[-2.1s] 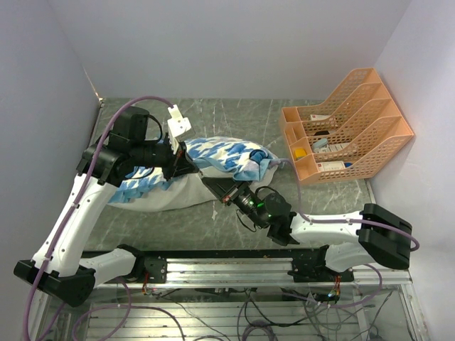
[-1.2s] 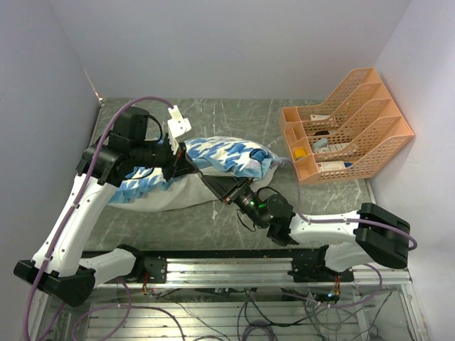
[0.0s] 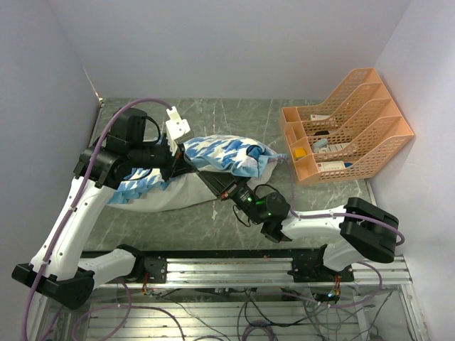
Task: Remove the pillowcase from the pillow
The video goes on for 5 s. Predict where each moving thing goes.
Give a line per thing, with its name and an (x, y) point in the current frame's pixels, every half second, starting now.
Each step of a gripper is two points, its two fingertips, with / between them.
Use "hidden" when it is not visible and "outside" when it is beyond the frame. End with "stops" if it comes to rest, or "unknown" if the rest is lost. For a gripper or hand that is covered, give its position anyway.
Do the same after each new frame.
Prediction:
robot's left gripper: (197, 169)/(197, 169) (197, 170)/(197, 170) (196, 170)/(196, 170) (194, 168)/(194, 168) (193, 171)/(193, 171) (193, 182)/(193, 182) (195, 178)/(195, 178) (190, 162)/(190, 162) (194, 171)/(194, 171) (194, 179)/(194, 179) (196, 178)/(196, 178)
robot's right gripper: (200, 171)/(200, 172) (197, 172)/(197, 172) (198, 173)/(198, 173) (201, 178)/(201, 178) (204, 173)/(206, 174) (200, 187)/(200, 187) (199, 185)/(198, 184) (219, 192)/(217, 187) (197, 191)/(202, 183) (198, 189)/(202, 183) (195, 185)/(199, 181)

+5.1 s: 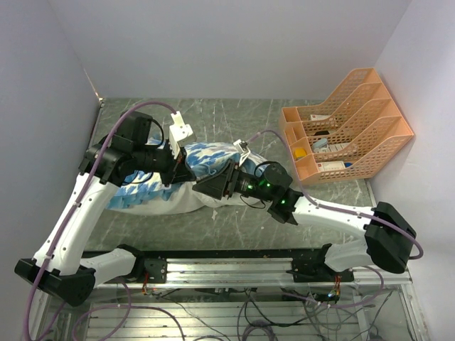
robot's left gripper: (196, 178)/(196, 178) (198, 183)/(198, 183) (197, 182)/(197, 182) (196, 182)/(196, 182) (193, 186)/(193, 186) (188, 179)/(197, 198) (195, 177)/(205, 194) (204, 187)/(204, 187) (203, 191)/(203, 191) (200, 193)/(200, 193) (202, 191)/(205, 203)
robot's right gripper: (193, 186)/(196, 183) (201, 187)/(199, 186) (202, 187)/(202, 187) (193, 194)/(196, 193) (203, 189)/(210, 186) (201, 190)/(208, 187) (201, 183)/(207, 181) (204, 180)/(209, 178) (211, 186)/(214, 185) (201, 189)/(205, 188) (200, 191)/(204, 190)

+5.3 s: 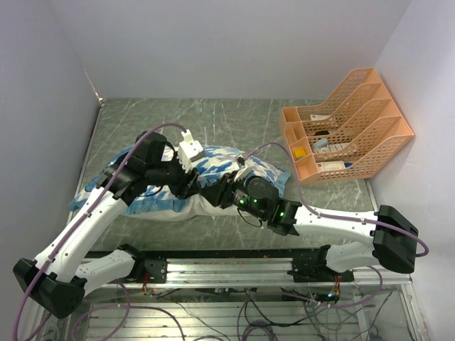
robot's left gripper: (196, 179)/(202, 190) (201, 184)/(201, 184) (209, 174)/(209, 174) (203, 164)/(203, 164) (202, 168)/(202, 168) (203, 171)/(203, 171) (203, 173)/(203, 173) stops
robot's right gripper: (199, 190)/(203, 189) (206, 185)/(211, 184) (209, 181)/(214, 179) (214, 182)/(218, 181) (209, 173)/(213, 173) (204, 175)/(206, 176) (201, 174)/(201, 176) (205, 178)/(205, 179) stops

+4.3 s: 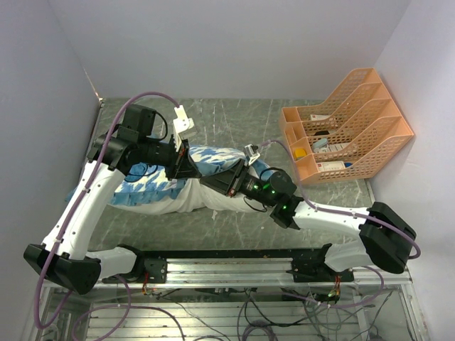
pillow in blue and white ruffled pillowcase: (179, 180) (179, 180) (179, 180) (178, 179) (175, 174) (170, 165) (169, 154) (171, 144) (175, 139) (168, 124) (132, 137)
robot's left gripper: (202, 175)/(202, 175) (202, 175)/(202, 175) (201, 177)/(201, 177) (199, 175)/(199, 175) (198, 167)/(198, 167) (185, 139)/(185, 139) (169, 117)/(169, 117) (149, 94)/(149, 94) (153, 101)/(153, 101) (149, 92)/(172, 114) (124, 71)/(155, 106)
robot's right gripper: (201, 178)/(201, 179) (201, 178)/(201, 178) (203, 181)/(203, 181) (205, 184)/(205, 185) (205, 182)/(205, 182) (202, 161)/(202, 161) (209, 155)/(209, 155) (230, 123)/(231, 123) (236, 109)/(236, 109) (228, 78)/(228, 78) (172, 85)/(173, 85)

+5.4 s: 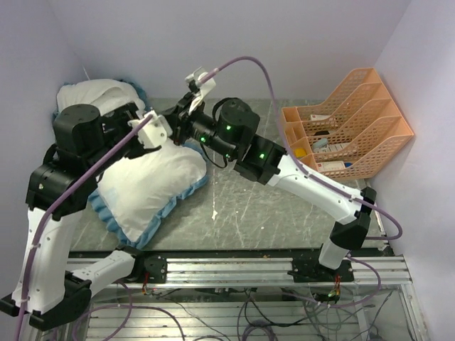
pillow in blue and white ruffled pillowcase: (132, 162) (134, 164) (137, 165) (137, 164) (138, 157) (143, 138) (147, 135) (150, 140) stops
robot's left gripper: (136, 110)/(150, 132) (97, 102)/(125, 119) (83, 109)/(105, 122) (93, 104)/(100, 108) (107, 93)/(107, 93) (135, 96)/(135, 96) (149, 132)/(149, 132) (150, 159)/(150, 159) (152, 166)/(152, 166) (153, 170)/(153, 170) (138, 155)/(151, 172)
robot's right gripper: (151, 115)/(152, 115) (197, 133)/(202, 131) (191, 124)/(199, 121) (184, 135)/(190, 134) (193, 145)/(192, 144) (207, 158)/(201, 149) (203, 169)/(205, 151) (209, 188)/(203, 169) (216, 182)/(210, 162) (191, 153)/(199, 132) (171, 165)/(172, 164)

